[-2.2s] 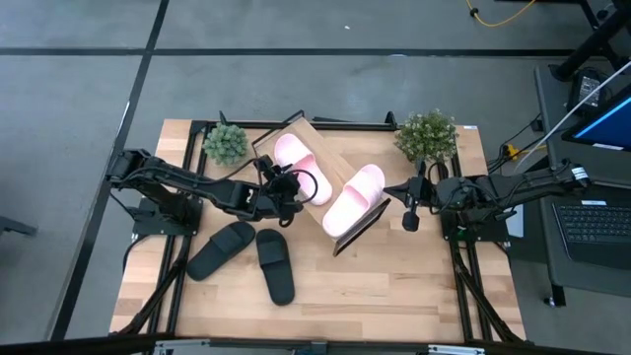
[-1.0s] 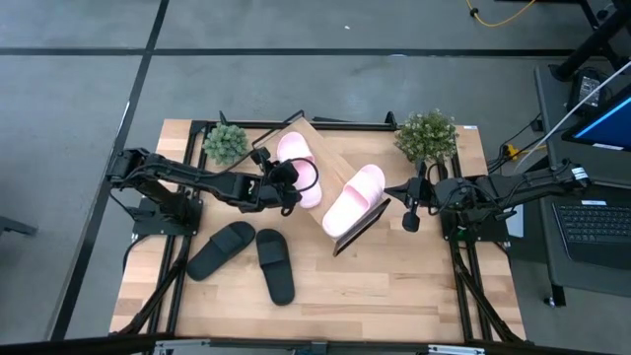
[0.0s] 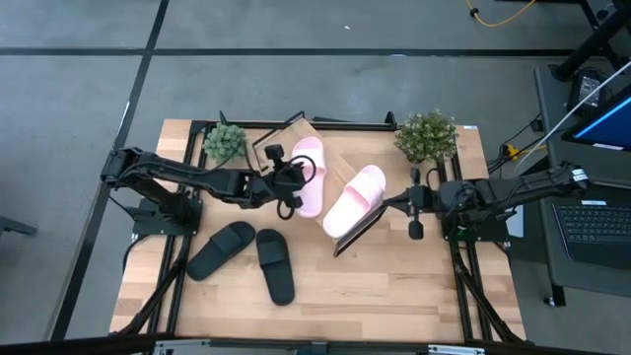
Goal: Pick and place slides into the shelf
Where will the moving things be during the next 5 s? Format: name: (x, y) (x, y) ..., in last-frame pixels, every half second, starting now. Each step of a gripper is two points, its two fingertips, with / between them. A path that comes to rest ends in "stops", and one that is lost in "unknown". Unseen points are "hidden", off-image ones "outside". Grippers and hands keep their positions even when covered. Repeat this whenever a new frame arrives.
pink slide sandal: (308, 177) (314, 177) (319, 185) (324, 189) (327, 189) stops
robot's left gripper: (303, 164)/(303, 164) (310, 162)/(310, 163) (317, 170)/(317, 170) (322, 173)/(322, 173) (326, 175)/(326, 175) (327, 168)/(327, 168) (329, 172)/(329, 172) (329, 172)/(329, 172) (329, 174)/(329, 175) stops
robot's right gripper: (383, 203)/(383, 203) (390, 215)/(390, 215) stops

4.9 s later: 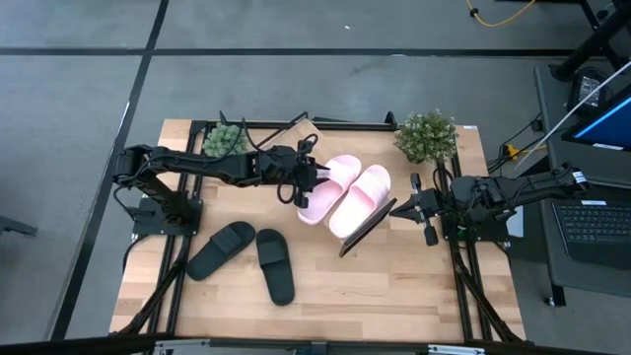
robot's left gripper: (329, 170)/(328, 178) (329, 170)/(328, 178) (330, 174)/(330, 179) (331, 176)/(330, 176) (333, 172)/(333, 173) (334, 177)/(334, 178) (334, 176)/(334, 179) (333, 168)/(332, 176) (332, 175)/(331, 184) (326, 182)/(325, 190) (301, 180)/(301, 190)

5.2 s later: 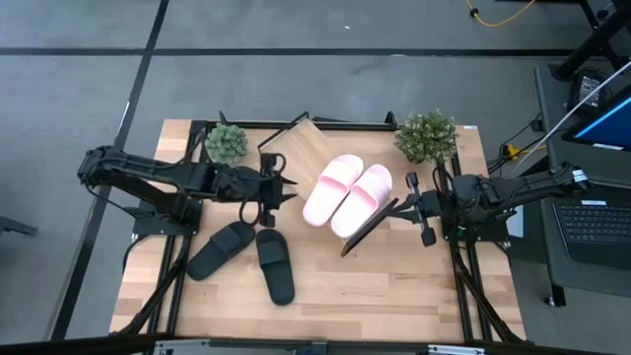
robot's left gripper: (297, 185)/(296, 194) (292, 194)/(292, 203) (284, 211)/(283, 220) (272, 234)/(271, 244) (270, 254)/(269, 263) (269, 257)/(268, 266) (270, 271)/(270, 280) (269, 269)/(271, 278) (264, 258)/(267, 266) (263, 256)/(266, 264) (261, 251)/(264, 258)
robot's right gripper: (386, 216)/(386, 215) (378, 213)/(378, 212) (363, 237)/(363, 237) (356, 256)/(356, 254) (349, 261)/(349, 259) stops

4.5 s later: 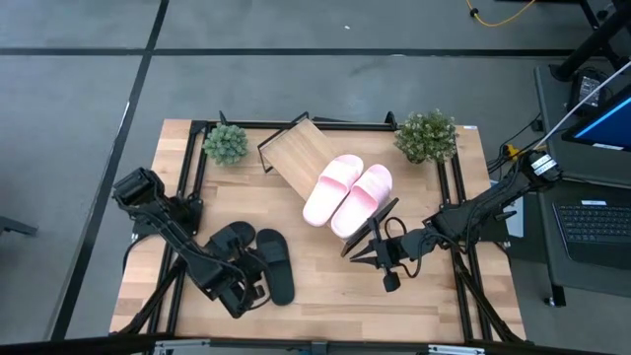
black slide sandal: (275, 266) (274, 266) (272, 266) (268, 262) (266, 255) (265, 232) (270, 198) (290, 177) (295, 154) (297, 147) (298, 149)
robot's left gripper: (263, 256)/(266, 264) (261, 251)/(264, 258) (260, 249)/(263, 256) (262, 248)/(262, 248) (262, 236)/(262, 236) (262, 218)/(262, 218) (255, 172)/(255, 172) (285, 157)/(286, 157) (293, 134)/(293, 134) (297, 126)/(297, 126) (297, 130)/(297, 130)
robot's right gripper: (351, 262)/(351, 260) (351, 262)/(351, 260) (351, 262)/(351, 260) (351, 262)/(351, 260) (350, 259)/(350, 259) (353, 251)/(353, 250) (363, 227)/(363, 226) (365, 227)/(365, 226) (368, 229)/(368, 228) (366, 209)/(366, 209) (381, 201)/(381, 200)

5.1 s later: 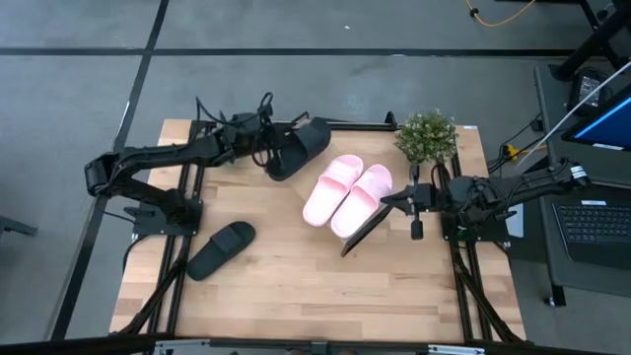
black slide sandal: (299, 149) (307, 154) (309, 158) (311, 161) (311, 159) (311, 159) (312, 163) stops
robot's left gripper: (297, 131)/(297, 131) (306, 135)/(306, 135) (312, 144)/(312, 144) (314, 145)/(314, 145) (313, 142)/(313, 142) (312, 140)/(312, 140) (312, 145)/(312, 145) (315, 148)/(315, 149) (316, 147)/(316, 150) stops

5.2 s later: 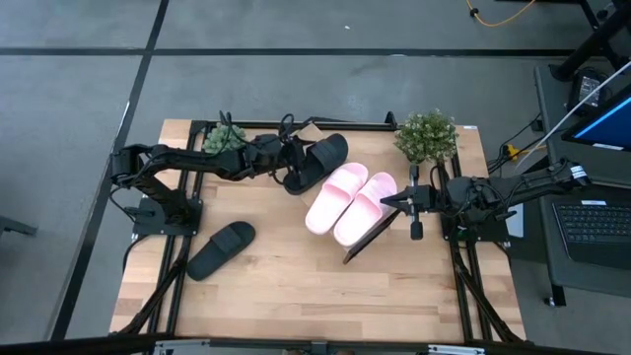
robot's left gripper: (316, 144)/(319, 154) (315, 146)/(318, 156) (312, 147)/(315, 157) (310, 148)/(312, 159) (289, 157)/(290, 168) (278, 177)/(278, 185) (262, 190)/(263, 197) (252, 196)/(253, 204) (255, 193)/(257, 201) (259, 204)/(259, 212) (259, 204)/(259, 212)

